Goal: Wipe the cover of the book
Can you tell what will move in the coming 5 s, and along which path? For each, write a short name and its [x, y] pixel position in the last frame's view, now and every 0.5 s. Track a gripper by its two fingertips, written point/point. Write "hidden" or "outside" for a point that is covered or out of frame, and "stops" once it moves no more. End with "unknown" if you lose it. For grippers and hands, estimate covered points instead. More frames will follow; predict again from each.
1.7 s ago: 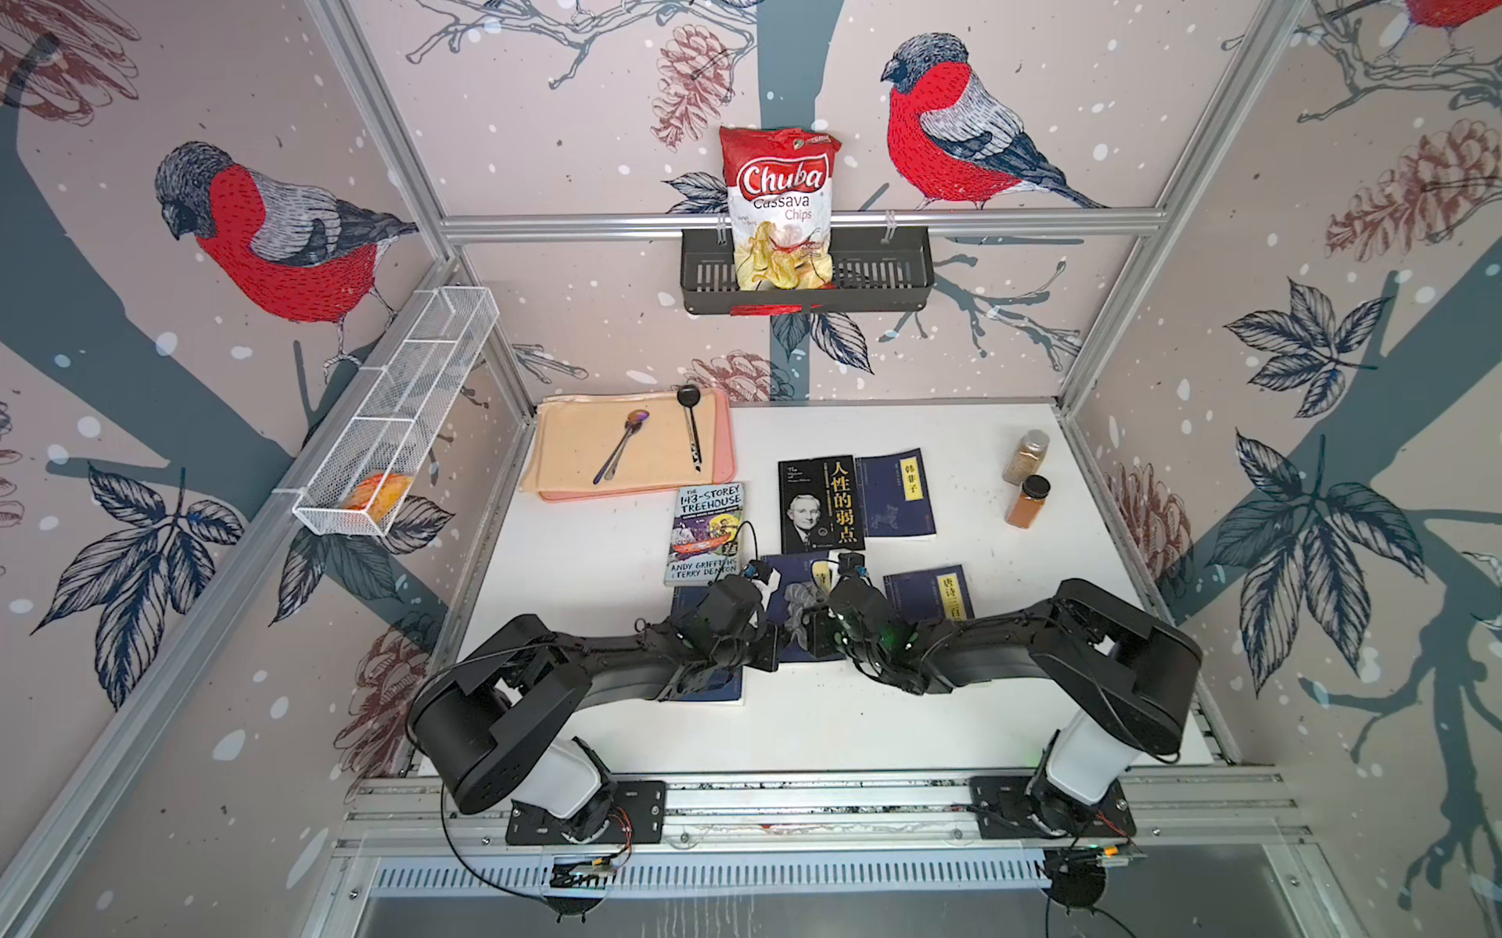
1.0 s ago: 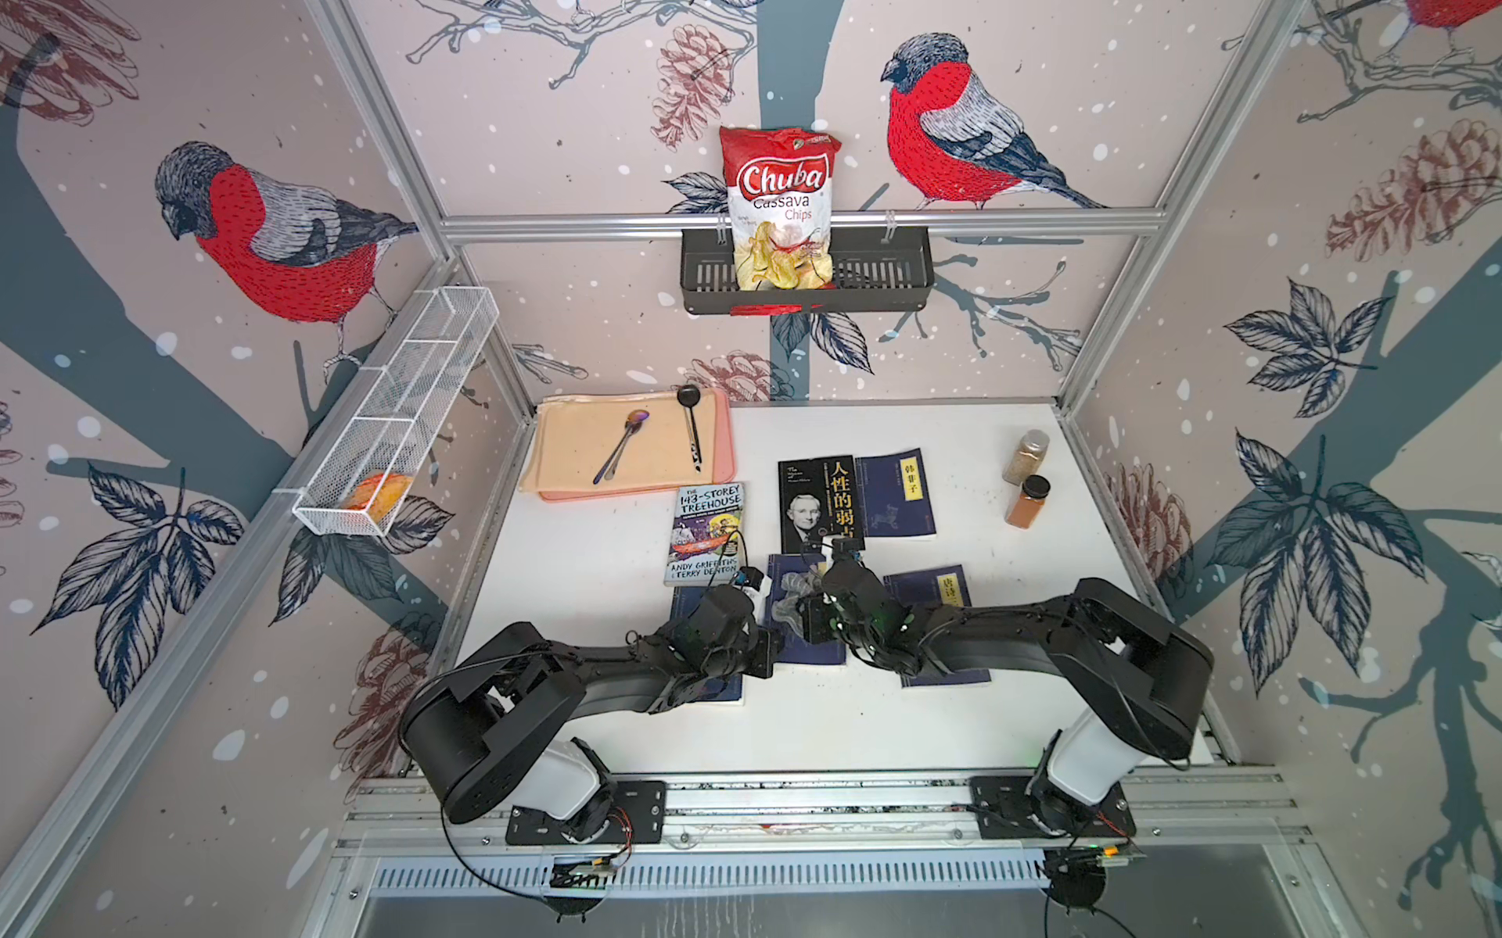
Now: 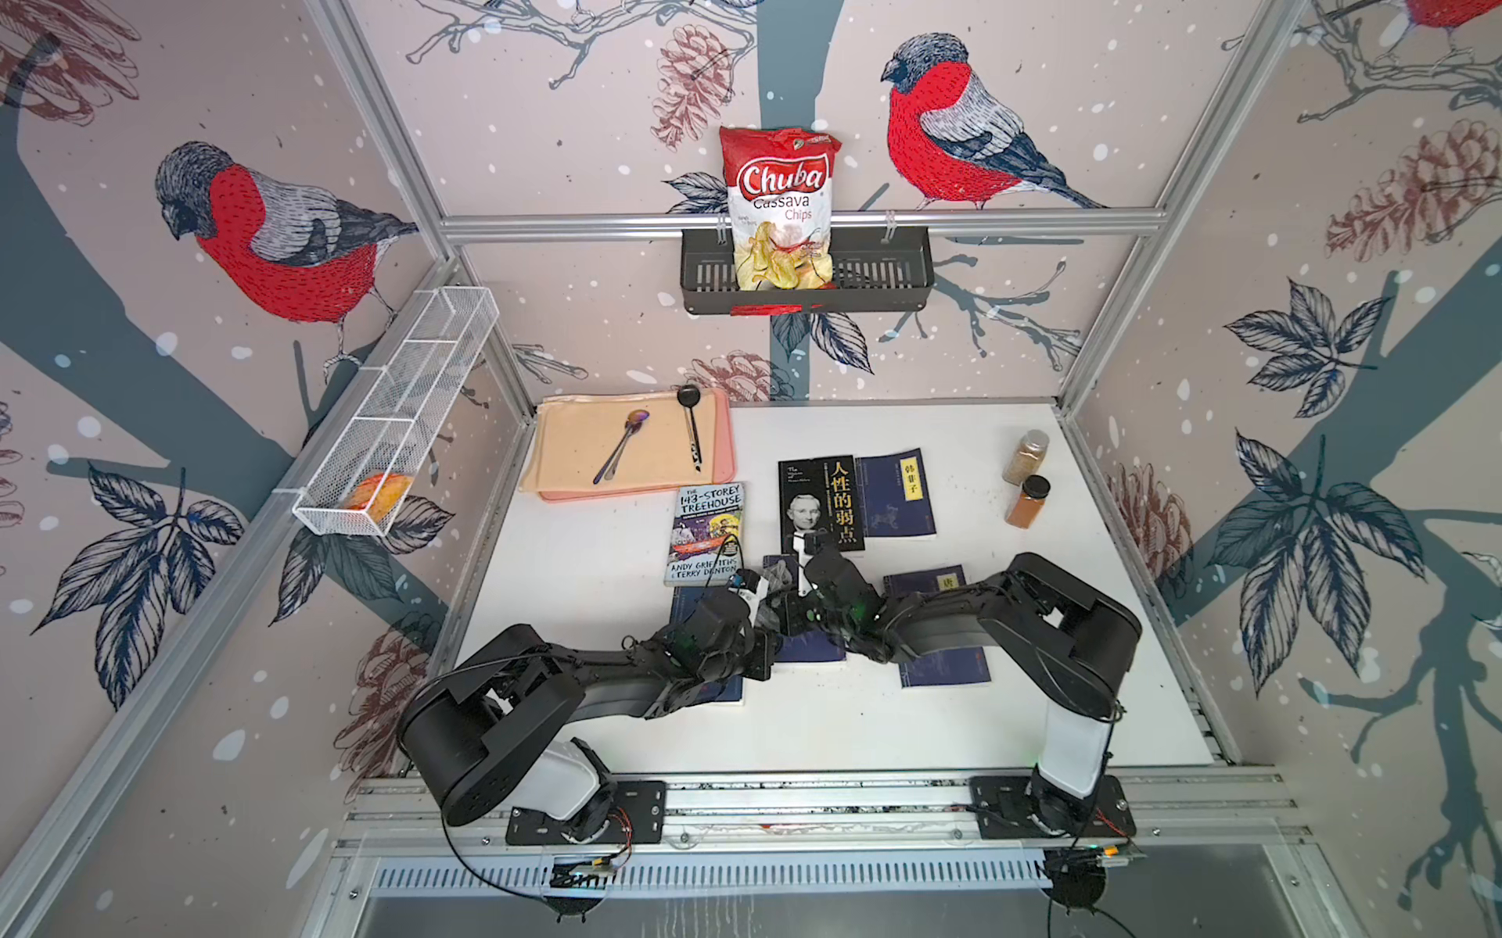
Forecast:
grey cloth: [779, 586] [785, 580] [800, 581] [816, 598] [819, 617] [816, 620] [813, 633] [860, 625] [965, 597] [952, 612] [930, 611]
robot's left gripper: [779, 643]/[781, 643] [779, 643]/[781, 643] [779, 643]/[781, 643] [780, 642]/[782, 642] [789, 595]/[790, 595] [798, 589]/[799, 589] [798, 591]/[798, 591] [809, 584]/[818, 587] [858, 597]/[873, 603] [877, 611]/[893, 618] [856, 586]/[873, 593]
robot's right gripper: [767, 602]/[770, 601] [779, 558]/[782, 557] [792, 626]/[796, 624] [820, 592]/[825, 592] [820, 618]/[825, 617] [821, 622]/[825, 620] [780, 647]/[785, 644] [868, 597]/[873, 597] [966, 601]/[972, 603] [955, 618]/[960, 620] [927, 611]/[932, 612]

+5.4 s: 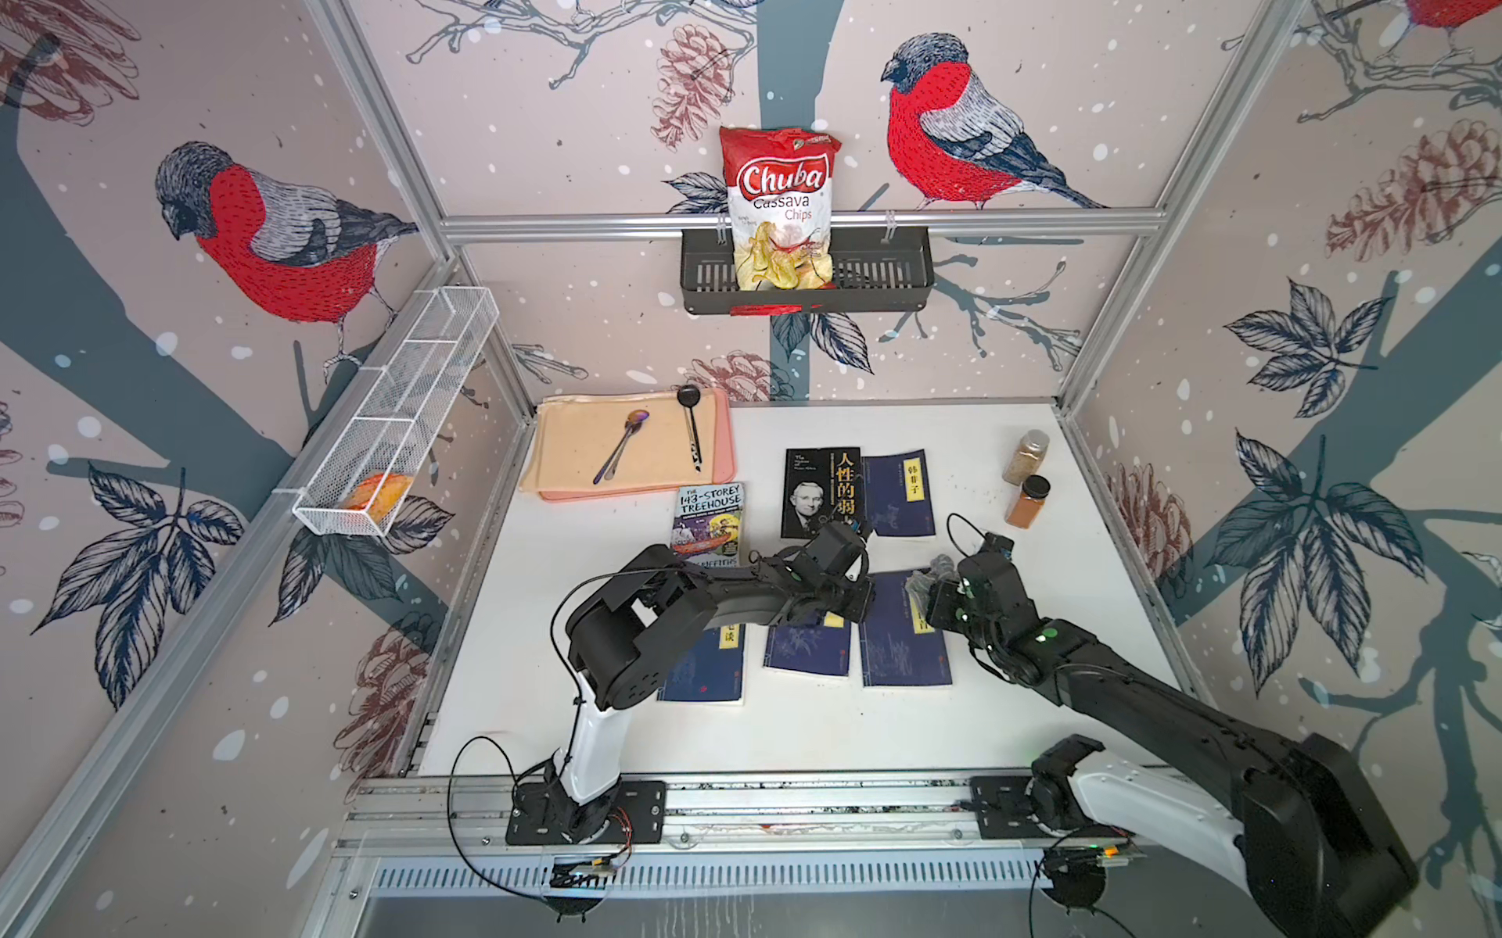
grey cloth: [932, 589] [915, 611] [912, 616] [910, 619] [901, 606] [888, 607] [875, 620] [868, 618] [861, 637] [875, 610] [877, 626]
robot's right gripper: [931, 588]/[936, 589] [917, 621]/[922, 622] [918, 618]/[922, 619] [901, 619]/[906, 620] [905, 622]/[910, 623] [890, 597]/[895, 598] [874, 646]/[879, 647] [865, 614]/[870, 614] [857, 649]/[862, 650] [867, 623]/[871, 623] [879, 626]/[883, 627]

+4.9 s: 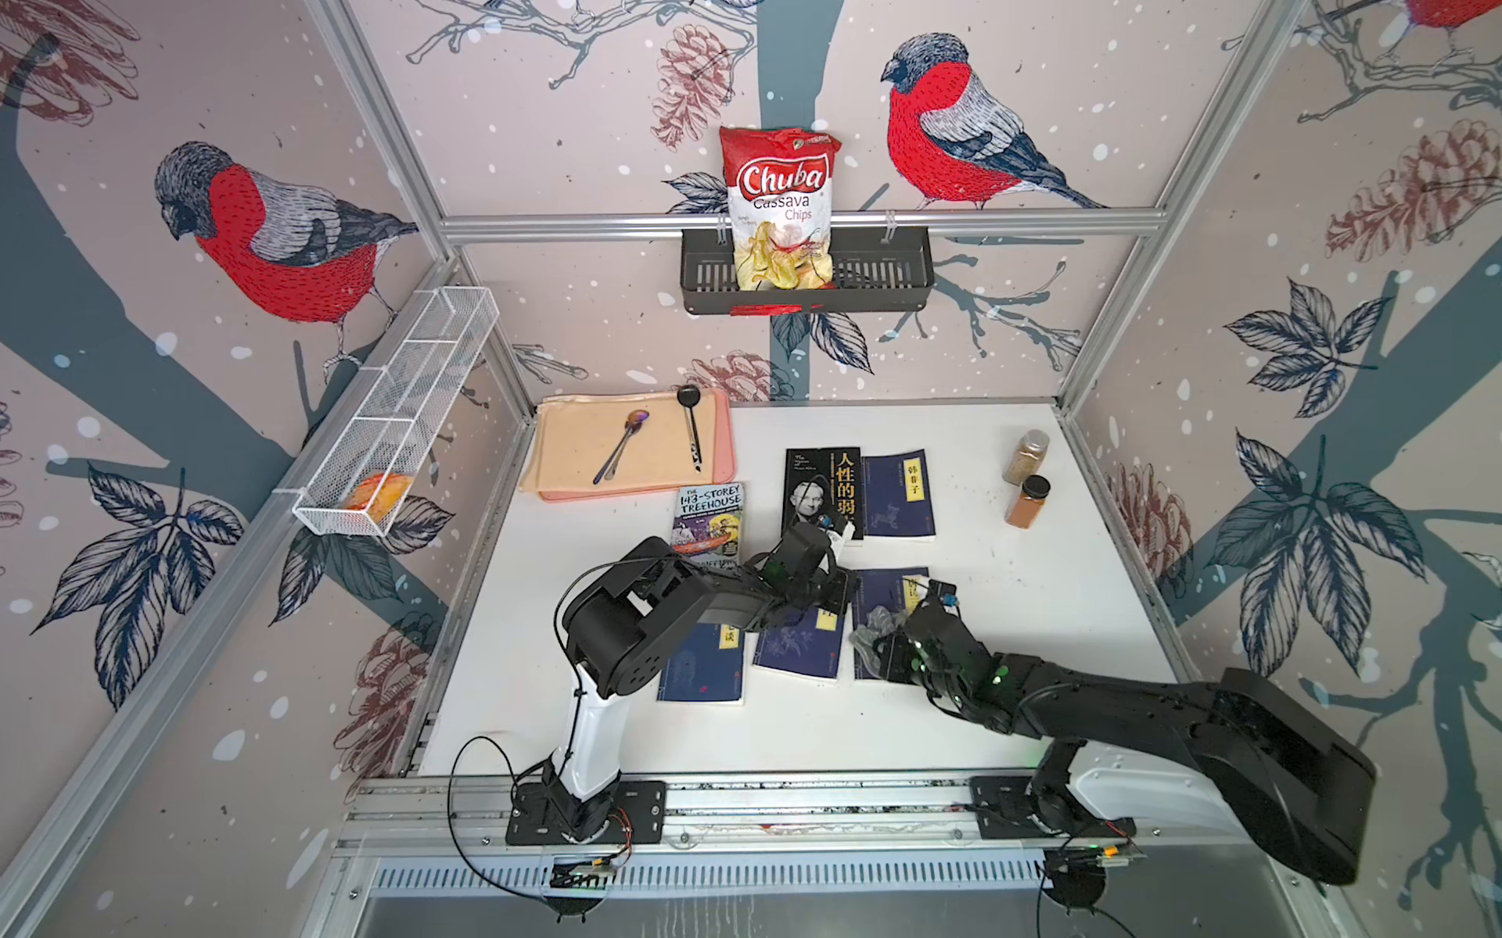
grey cloth: [880, 640] [867, 570] [884, 626] [908, 600] [932, 567] [968, 559] [963, 582] stops
robot's left gripper: [855, 585]/[856, 586] [849, 579]/[850, 579] [849, 579]/[849, 579] [848, 580]/[849, 581] [845, 583]/[846, 583] [840, 586]/[849, 589] [832, 591]/[855, 600] [835, 602]/[865, 614] stops
robot's right gripper: [877, 645]/[881, 646] [855, 576]/[859, 577] [881, 636]/[886, 636] [896, 582]/[900, 583] [918, 572]/[922, 574] [964, 553]/[996, 566] [937, 533]/[991, 545] [922, 568]/[974, 575] [914, 612]/[949, 617] [914, 622]/[933, 625] [909, 620]/[930, 624]

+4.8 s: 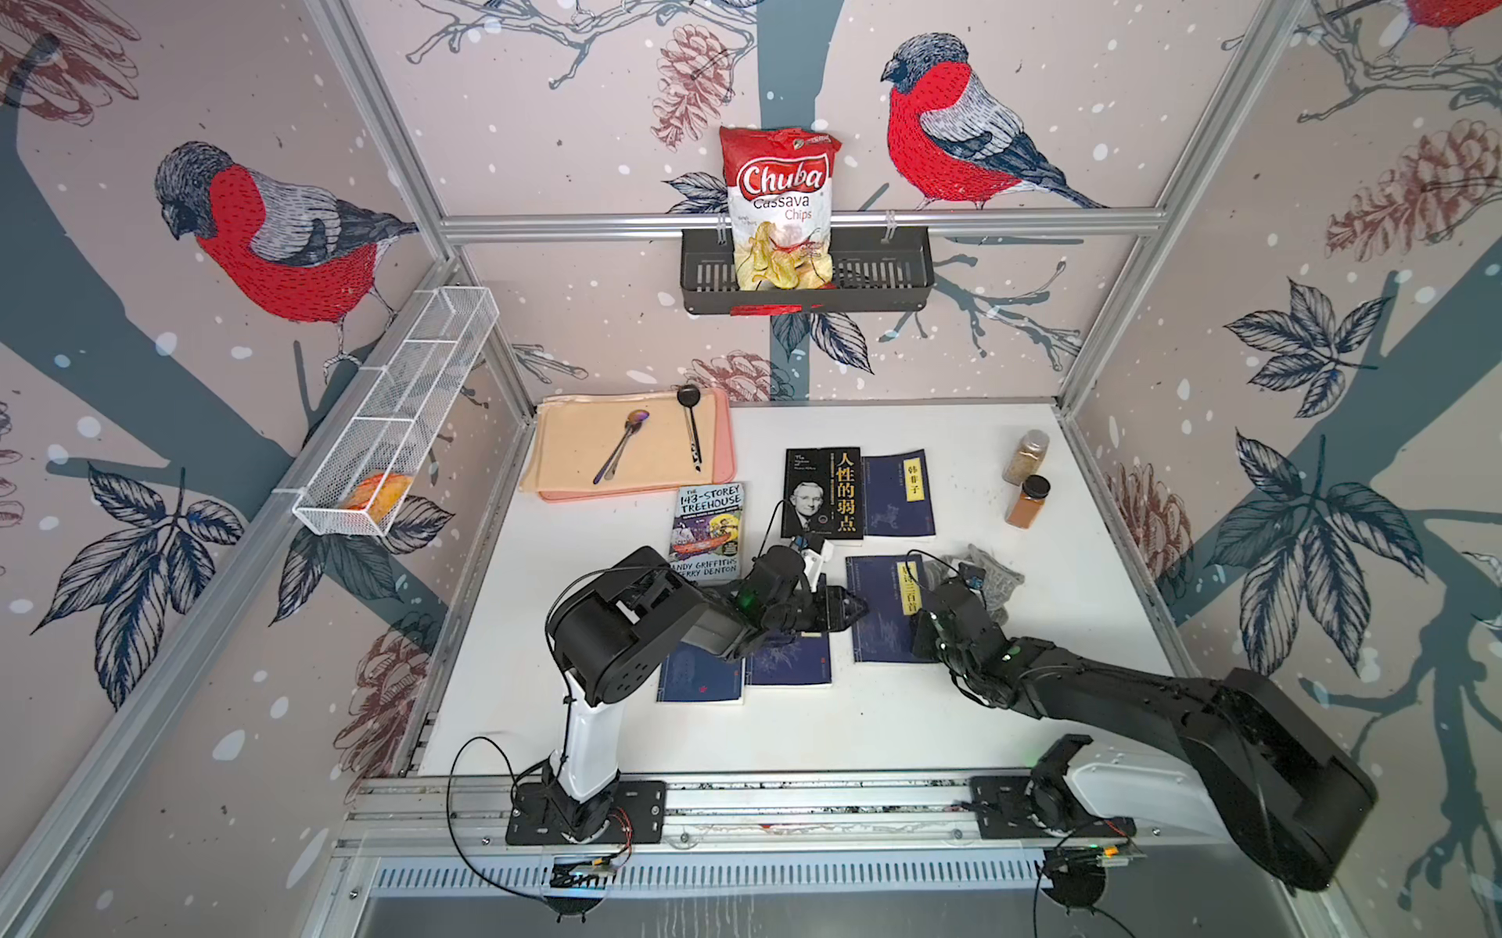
blue book with long yellow title: [892, 607] [896, 603] [899, 600] [862, 596] [758, 575] [737, 602] [716, 628] [707, 630] stops
robot's left gripper: [853, 610]/[871, 609] [860, 604]/[876, 602] [875, 607]/[890, 605] [859, 595]/[861, 595] [725, 591]/[728, 591] [699, 621]/[702, 620] [680, 636]/[683, 635] [647, 649]/[680, 645] [696, 605]/[731, 601] [740, 607]/[771, 607] [753, 612]/[783, 613]
robot's right gripper: [910, 621]/[930, 625] [910, 619]/[930, 623] [906, 620]/[926, 624] [905, 615]/[931, 620] [894, 602]/[922, 605] [863, 603]/[891, 602] [843, 596]/[871, 593] [828, 599]/[858, 594] [810, 611]/[842, 603] [805, 605]/[830, 600] [817, 607]/[843, 602]

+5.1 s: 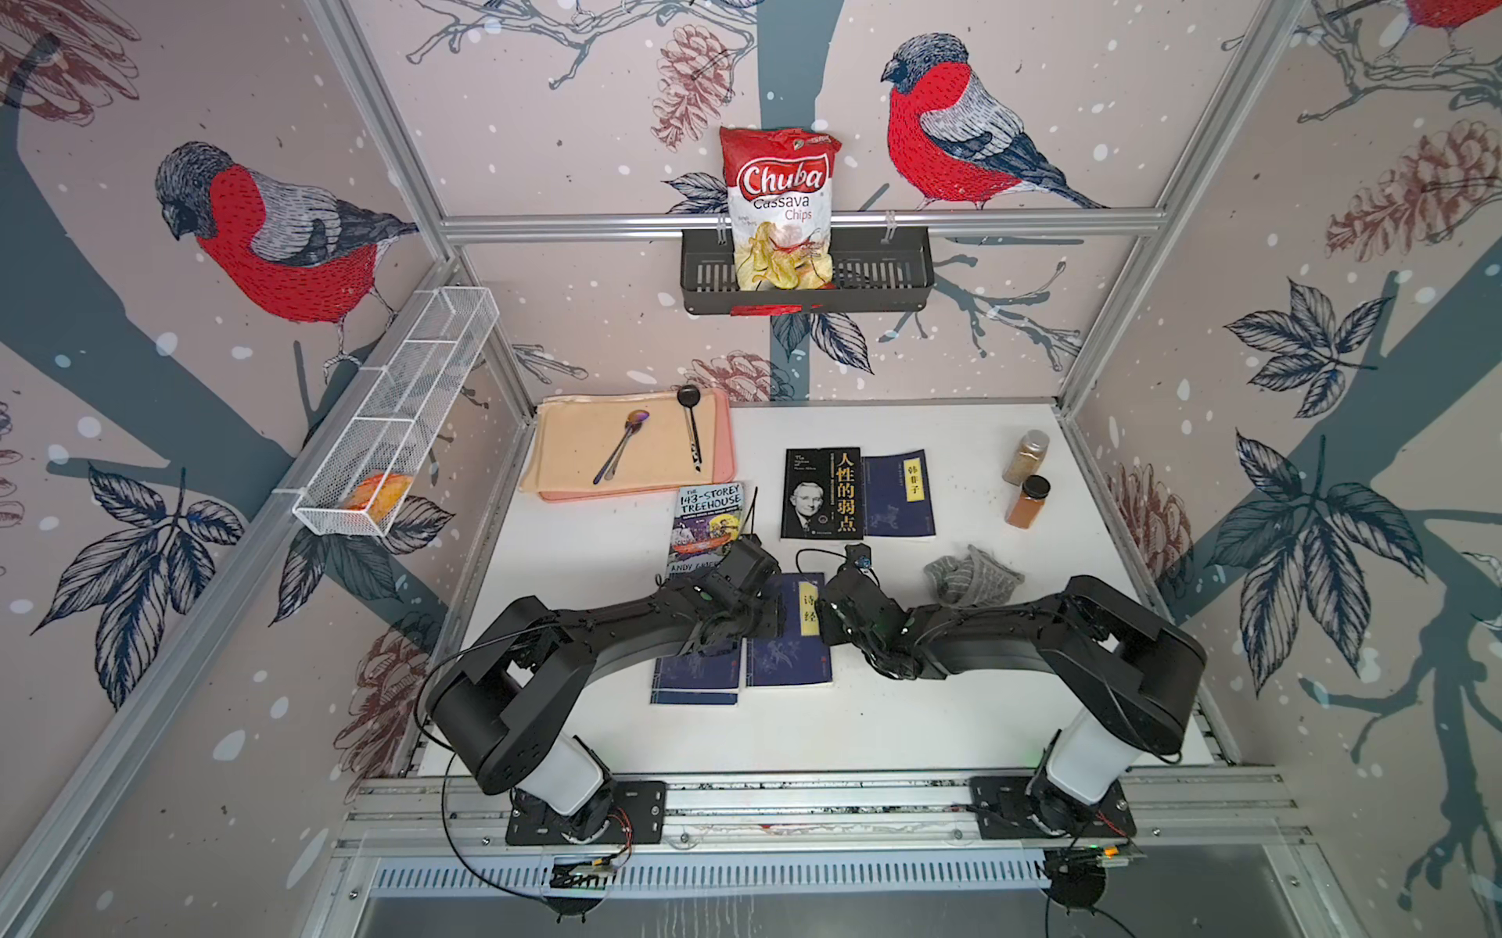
blue book with short yellow title: [789, 626] [789, 626] [789, 626] [791, 628] [811, 628] [829, 626] [803, 605] [706, 605] [694, 640] stops
robot's left gripper: [752, 612]/[783, 613] [751, 610]/[784, 612] [745, 615]/[780, 616] [753, 622]/[787, 623] [778, 623]/[807, 623] [812, 611]/[829, 609] [779, 584]/[782, 584] [682, 588]/[686, 587] [669, 625]/[672, 624] [651, 623]/[675, 617] [661, 608]/[712, 605]
robot's right gripper: [818, 607]/[844, 602] [820, 611]/[846, 606] [817, 616]/[844, 611] [816, 621]/[843, 615] [828, 625]/[852, 619] [836, 625]/[859, 622] [839, 630]/[871, 625] [822, 627]/[853, 620] [820, 631]/[851, 623] [798, 641]/[826, 629] [809, 623]/[837, 613]

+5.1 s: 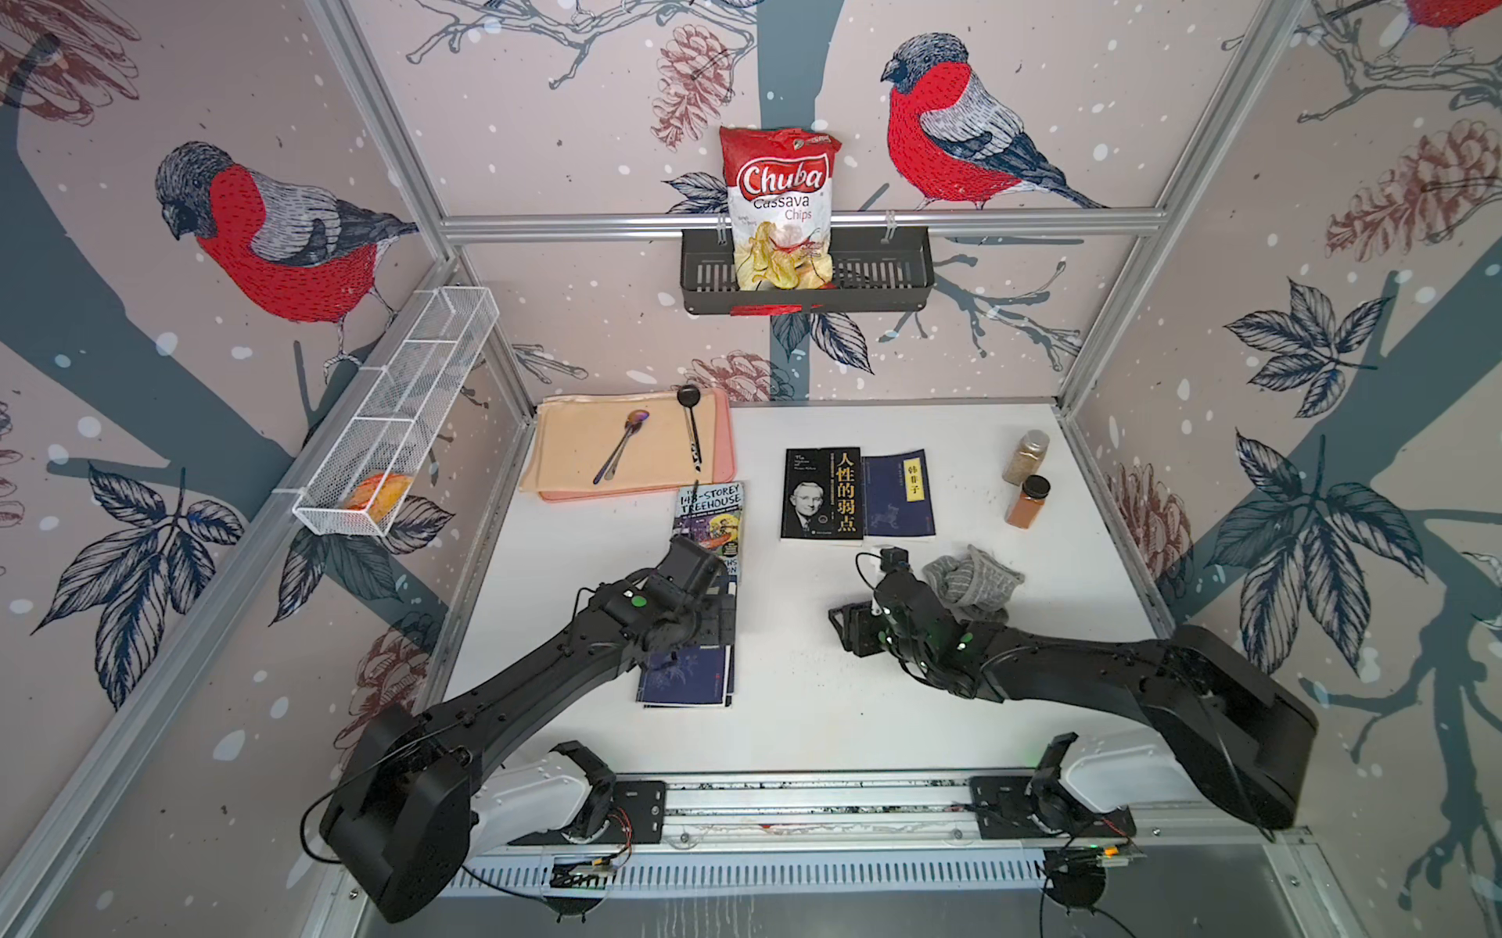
blue book with short yellow title: [688, 640] [685, 643] [664, 647] [631, 650] [610, 645] [590, 628] [582, 618] stops
blue book with long yellow title: [688, 640] [685, 643] [664, 647] [631, 650] [610, 645] [590, 628] [582, 619] stops
navy blue book: [690, 647] [688, 647] [666, 652] [634, 654] [613, 650] [592, 633] [584, 624] stops
robot's left gripper: [673, 617]/[728, 616] [683, 630]/[737, 637] [650, 639]/[702, 636] [621, 636]/[668, 629] [601, 629]/[647, 618] [581, 612]/[626, 600] [584, 566]/[627, 557] [613, 538]/[661, 529] [651, 533]/[697, 526] [638, 542]/[684, 533] [664, 552]/[695, 543]
robot's right gripper: [828, 614]/[857, 607] [839, 611]/[868, 606] [841, 611]/[870, 606] [841, 611]/[870, 606] [840, 613]/[869, 608] [840, 613]/[869, 609] [840, 612]/[870, 608] [838, 609]/[867, 604] [844, 585]/[874, 583] [749, 550]/[774, 545] [716, 551]/[736, 546]

